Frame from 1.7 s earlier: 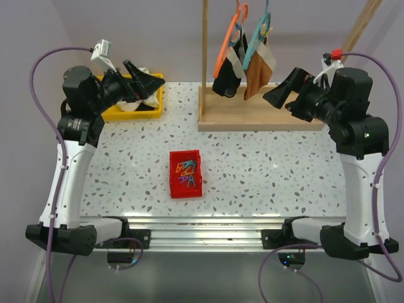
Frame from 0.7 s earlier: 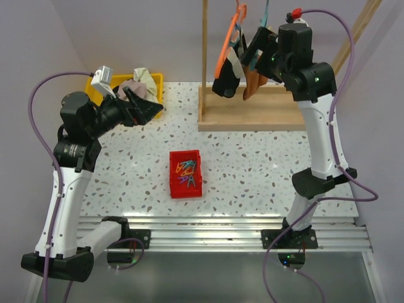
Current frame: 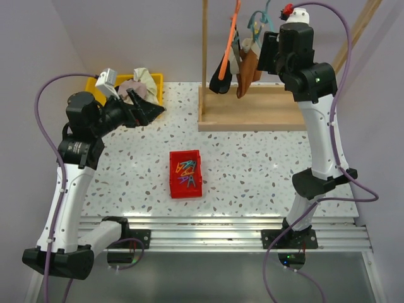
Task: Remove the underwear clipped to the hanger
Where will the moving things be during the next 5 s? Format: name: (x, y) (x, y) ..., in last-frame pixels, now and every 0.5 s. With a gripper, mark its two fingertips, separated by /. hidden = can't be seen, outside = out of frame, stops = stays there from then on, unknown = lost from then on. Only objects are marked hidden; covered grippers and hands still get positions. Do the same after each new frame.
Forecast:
teal hanger: (265, 34) (268, 30) (268, 27) (268, 26) (267, 30) (269, 27) (275, 15) (288, 37) (282, 97) (262, 139) (259, 147)
brown underwear: (249, 67) (254, 63) (254, 64) (254, 65) (251, 67) (254, 67) (257, 56) (269, 79) (261, 124) (245, 165) (242, 173)
teal clothespin: (256, 35) (259, 32) (258, 30) (257, 30) (257, 34) (258, 33) (263, 22) (274, 43) (266, 105) (246, 149) (243, 157)
yellow clothespin: (258, 28) (261, 25) (261, 22) (261, 22) (260, 27) (261, 26) (266, 14) (277, 36) (266, 98) (245, 143) hidden
robot's left gripper: (147, 109)/(163, 107) (148, 110)/(164, 108) (148, 110)/(164, 107) (148, 109)/(164, 108) (148, 110)/(165, 108) (149, 109)/(165, 108) (149, 109)/(166, 108) (154, 107)/(169, 106) (182, 120)/(191, 123) (209, 148)/(222, 145) (228, 162)/(248, 160)
robot's right gripper: (263, 58)/(281, 60) (267, 56)/(271, 56) (267, 42)/(271, 43) (274, 33)/(278, 34) (267, 56)/(271, 56) (271, 37)/(275, 38) (277, 30)/(281, 31) (299, 62)/(303, 63) (287, 126)/(291, 126) (274, 161)/(277, 161) (272, 168)/(275, 168)

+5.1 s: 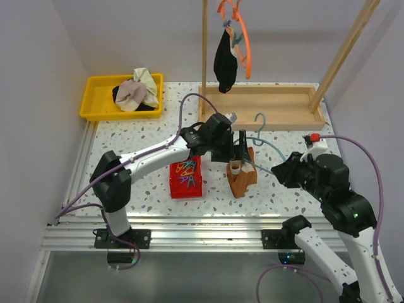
teal hanger: (259, 147) (260, 147) (266, 143) (266, 138) (265, 136) (263, 136) (264, 134) (261, 134) (260, 134) (259, 134) (258, 131)
brown underwear: (242, 173) (243, 173) (249, 171) (251, 168) (251, 166) (250, 165) (249, 163) stops
teal clothespin: (243, 157) (245, 158) (251, 154) (250, 150) (248, 147) (245, 147) (247, 145) (245, 145) (244, 146) (244, 146) (242, 142)
yellow clothespin: hidden hidden (249, 148) (248, 144) hidden hidden (246, 137) (243, 139) (243, 139) (244, 138) (242, 136)
robot's left gripper: (229, 160)/(250, 159) (225, 154)/(244, 153) (226, 158)/(240, 156) (227, 158)/(248, 151) (235, 151)/(256, 144) (234, 149)/(249, 144) (228, 153)/(241, 145) (234, 149)/(251, 136) (238, 143)/(248, 137) (242, 141)/(242, 140) (240, 137)/(240, 136)
robot's right gripper: (273, 168)/(276, 168) (274, 166)/(277, 167) (278, 163)/(281, 164) (276, 159)/(279, 159) (276, 158)/(279, 158) (275, 155)/(278, 156) (275, 155)/(278, 155) (272, 155)/(276, 155) (272, 155)/(275, 155) (272, 154)/(275, 154) (271, 152)/(275, 151)

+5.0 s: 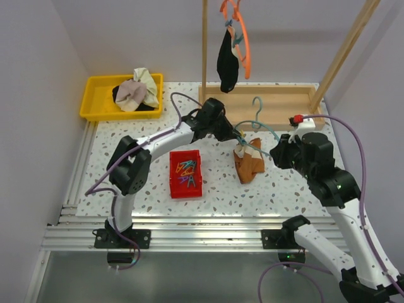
teal hanger: (258, 131) (264, 129) (268, 131) (269, 136) (270, 141) (273, 141) (275, 140) (272, 141) stops
brown underwear: (249, 160) (245, 155) (249, 155) (249, 155) (250, 156) (255, 158) (259, 159) (258, 158) stops
teal clothespin: (242, 141) (244, 136) (244, 134) (242, 142) (236, 161) (234, 168) hidden hidden hidden hidden hidden
yellow clothespin: (242, 135) (244, 130) (244, 127) (245, 133) (247, 142) (254, 146) (256, 147) (254, 149) hidden hidden hidden
robot's left gripper: (239, 135)/(239, 135) (241, 125)/(242, 124) (241, 129)/(242, 129) (242, 130)/(242, 129) (245, 130)/(249, 125) (230, 144)/(242, 142) (227, 158)/(241, 167) (232, 159)/(241, 171) (235, 166)/(239, 175) (235, 169)/(237, 173) (226, 150)/(230, 154)
robot's right gripper: (271, 151)/(275, 151) (275, 148)/(278, 148) (276, 155)/(278, 157) (276, 161)/(278, 164) (276, 166)/(278, 168) (280, 163)/(283, 164) (282, 161)/(285, 162) (279, 162)/(282, 163) stops

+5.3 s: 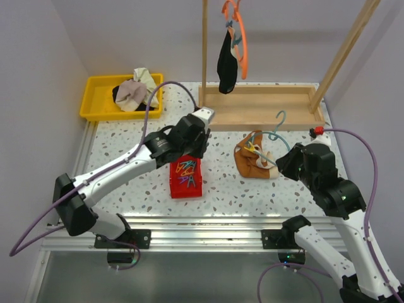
teal hanger: (271, 140) (270, 140) (266, 140) (263, 140) (264, 140) (264, 140) (264, 140) (269, 139) (272, 138) (279, 119) (291, 75)
yellow clothespin: (250, 148) (250, 149) (247, 150) (244, 151) (244, 151) (246, 151) (246, 151) (248, 149) (230, 148) (206, 150) hidden
robot's left gripper: (200, 147)/(206, 149) (183, 163)/(189, 164) (185, 153)/(207, 154) (229, 162)/(246, 154) (244, 156)/(253, 139) (244, 160)/(253, 143) (247, 159)/(253, 147) (250, 152)/(250, 151) (236, 149)/(237, 148) (195, 169)/(197, 169) (177, 173)/(195, 175)
robot's right gripper: (278, 161)/(281, 162) (277, 161)/(280, 162) (275, 161)/(278, 162) (274, 163)/(277, 163) (277, 164)/(280, 164) (277, 164)/(281, 164) (278, 164)/(281, 164) (280, 164)/(283, 163) (283, 162)/(286, 162) (283, 155)/(286, 155) (300, 107)/(304, 108)

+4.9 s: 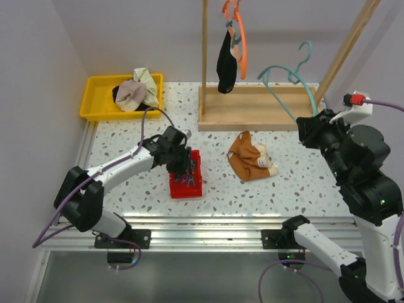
teal hanger: (293, 83) (283, 38) (279, 25) (282, 29) (283, 31) (284, 32) (285, 31) (283, 30) stops
brown underwear: (251, 159) (251, 159) (251, 159) (251, 159) (251, 159) (251, 159) (251, 159) (250, 159) (248, 159) (247, 161) (234, 166)
robot's left gripper: (183, 173)/(191, 174) (177, 164)/(197, 166) (177, 156)/(198, 157) (176, 146)/(198, 147) (176, 144)/(197, 145) (180, 149)/(201, 150) (185, 150)/(204, 153) (194, 149)/(212, 152) (222, 153)/(237, 163) (233, 163)/(244, 177) (237, 165)/(237, 165)
robot's right gripper: (299, 117)/(303, 118) (289, 66)/(293, 66) (281, 40)/(285, 40) (276, 55)/(302, 58) (274, 129)/(300, 133) (248, 164)/(269, 166) (249, 167)/(263, 169) (253, 167)/(253, 168) (251, 155)/(251, 155) (247, 154)/(247, 154) (241, 150)/(241, 151)

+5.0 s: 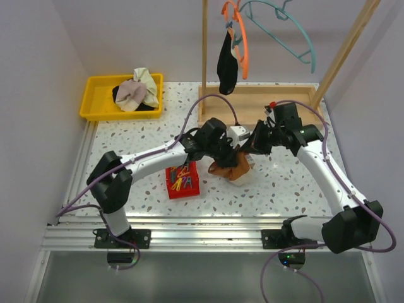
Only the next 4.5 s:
brown underwear: (233, 167) (218, 154) (166, 105) (118, 86) (121, 92) (122, 95) (130, 110) (127, 109) (110, 90) (108, 99)
robot's left gripper: (237, 165)/(237, 165) (221, 137)/(221, 138) (142, 63)/(142, 63) (113, 57)/(113, 57) (112, 78)/(124, 65) (113, 64)/(121, 50) (122, 83)/(134, 77) (118, 78)/(133, 71) (100, 59)/(109, 44) (108, 101)/(118, 85)
robot's right gripper: (241, 150)/(241, 150) (252, 135)/(271, 147) (254, 149)/(274, 158) (257, 162)/(278, 169) (259, 170)/(281, 178) (256, 163)/(276, 170) (254, 116)/(274, 118) (252, 89)/(271, 90) (258, 126)/(279, 127) (257, 135)/(278, 137)

